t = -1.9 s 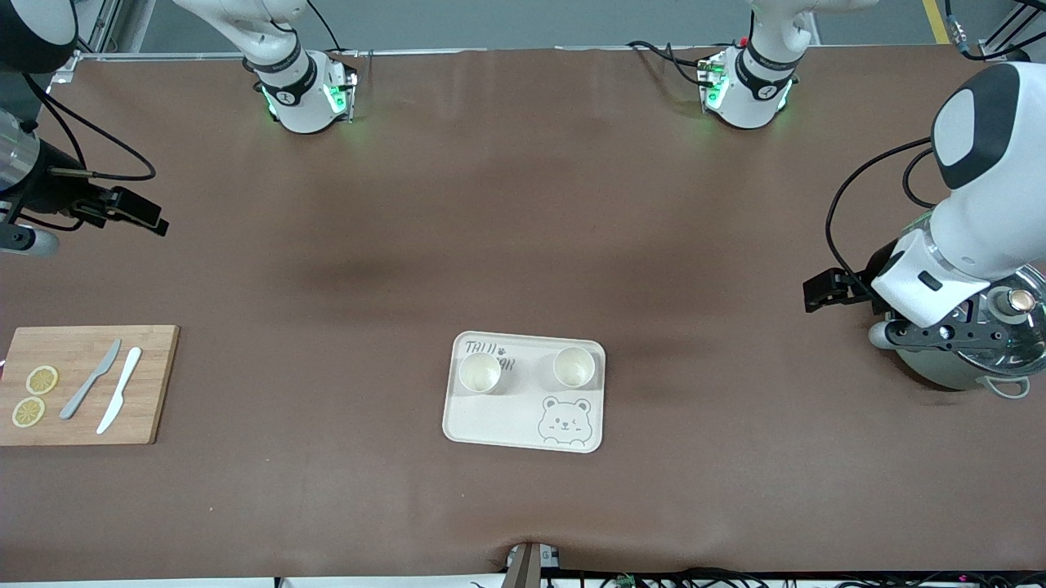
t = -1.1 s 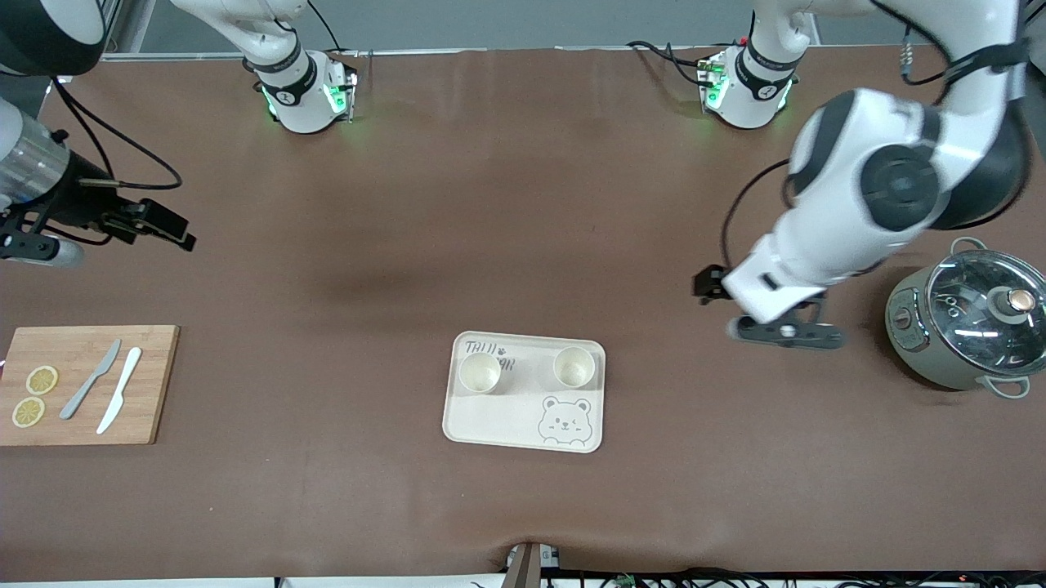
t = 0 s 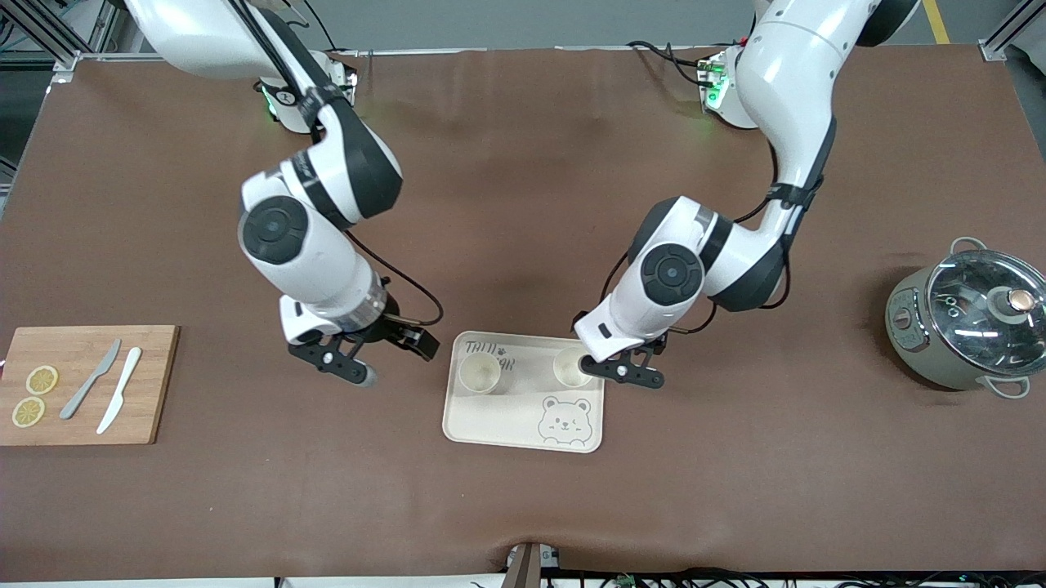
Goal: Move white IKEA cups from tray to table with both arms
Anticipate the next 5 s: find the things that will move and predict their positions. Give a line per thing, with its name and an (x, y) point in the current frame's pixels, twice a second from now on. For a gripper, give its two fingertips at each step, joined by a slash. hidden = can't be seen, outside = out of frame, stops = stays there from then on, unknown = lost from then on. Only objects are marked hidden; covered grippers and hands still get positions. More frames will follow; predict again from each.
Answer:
white cup: (479, 371) (479, 371) (479, 371) (479, 371) (479, 371) (479, 371) (479, 371) (474, 371) (455, 371) (389, 369) (347, 367)
robot's left gripper: (586, 338)/(634, 349) (582, 340)/(628, 351) (582, 351)/(627, 362) (581, 356)/(626, 367) (577, 360)/(621, 371) (575, 361)/(619, 373) (582, 365)/(610, 372) (593, 370)/(595, 371) (611, 361)/(614, 361) (637, 358)/(640, 359) (668, 359)/(670, 359)
robot's right gripper: (382, 335)/(427, 354) (407, 349)/(451, 366) (426, 352)/(469, 368) (429, 357)/(471, 371) (438, 357)/(479, 372) (442, 360)/(480, 373) (460, 367)/(467, 369) (464, 369)/(465, 370) (446, 371)/(447, 371) (375, 371)/(376, 371) (319, 366)/(320, 367)

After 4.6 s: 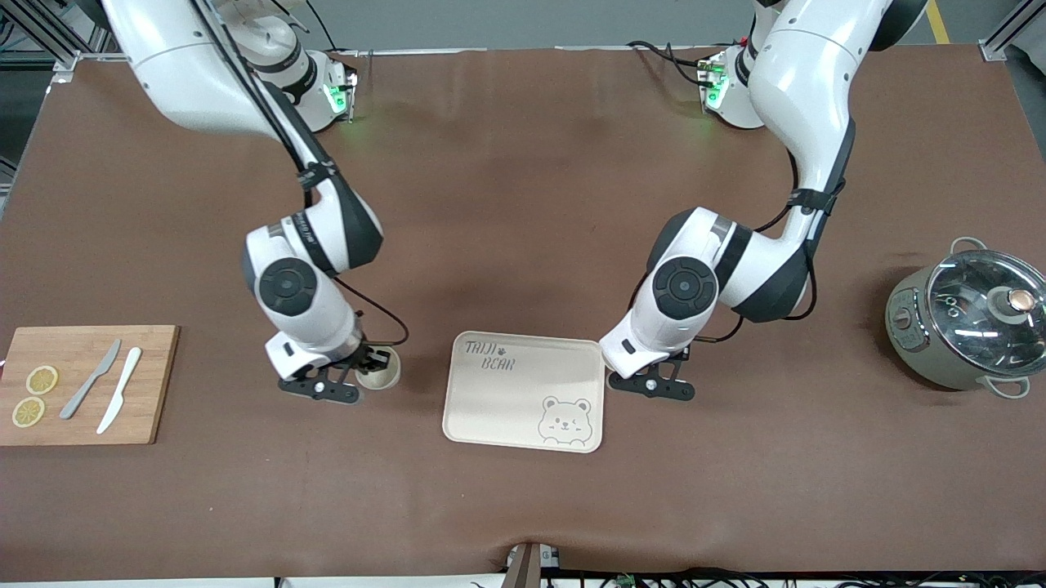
white cup: (379, 369) (341, 367) (303, 365) (282, 366) stops
white cup: hidden hidden (695, 314) (714, 306) (725, 304) (734, 305) stops
robot's left gripper: (639, 358)/(641, 358) (673, 359)/(676, 360) (703, 328)/(705, 329) (731, 314)/(733, 314) (741, 311)/(743, 312) (750, 313)/(752, 313) (751, 316)/(753, 317) (751, 317)/(772, 325) (739, 308)/(785, 321) (751, 310)/(805, 319) (772, 313)/(834, 319)
robot's right gripper: (365, 369)/(366, 369) (312, 367)/(313, 367) (277, 371)/(278, 370) (265, 373)/(267, 373) (264, 373)/(270, 373) (247, 374)/(283, 369) (231, 375)/(275, 369) (147, 341)/(202, 337) (38, 261)/(106, 259) (12, 204)/(85, 207) (42, 210)/(108, 213)

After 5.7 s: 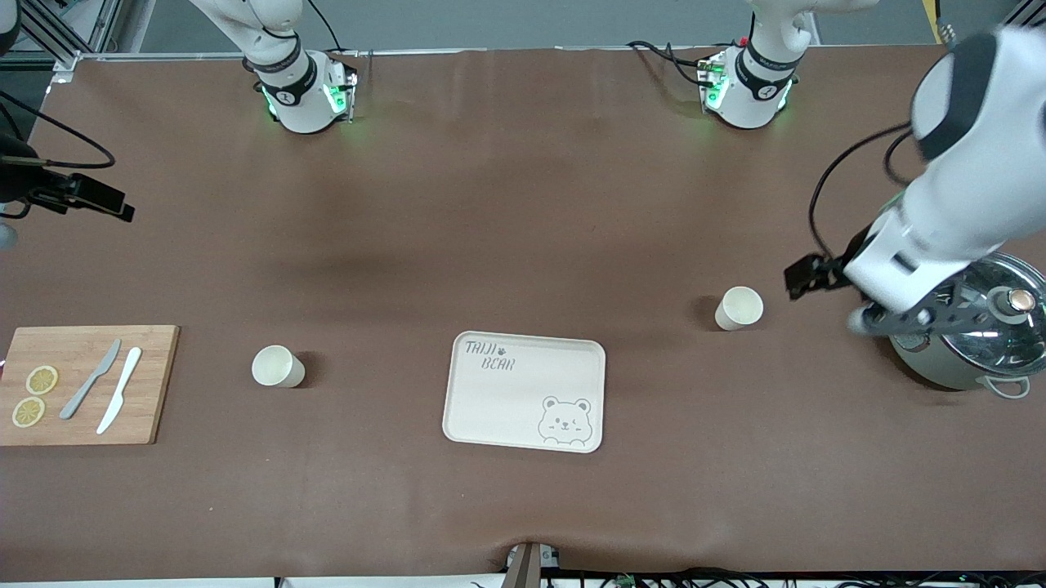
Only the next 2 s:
robot's left gripper: (791, 298)/(857, 297) (826, 223)/(897, 224) (826, 223)/(897, 228) (818, 227)/(888, 236) (821, 228)/(891, 238)
robot's right gripper: (70, 208)/(130, 216) (183, 194)/(234, 211) (238, 182)/(287, 205) (178, 202)/(231, 219) (94, 217)/(161, 226)

